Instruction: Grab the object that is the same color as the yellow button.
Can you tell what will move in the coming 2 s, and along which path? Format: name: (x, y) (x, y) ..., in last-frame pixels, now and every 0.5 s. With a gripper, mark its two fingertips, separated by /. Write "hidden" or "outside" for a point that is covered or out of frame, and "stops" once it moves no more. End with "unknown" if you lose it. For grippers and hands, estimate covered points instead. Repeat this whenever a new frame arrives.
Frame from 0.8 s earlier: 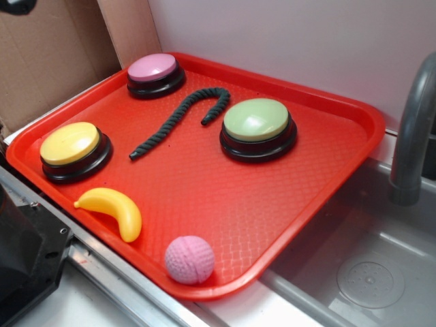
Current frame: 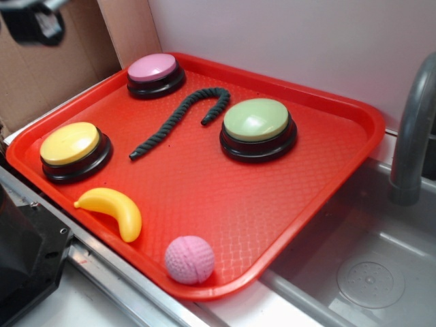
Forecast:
robot's right gripper: outside/(46, 43) (13, 123)/(79, 117) (55, 186)/(116, 175) (95, 204)/(152, 193) (109, 209)/(164, 194)

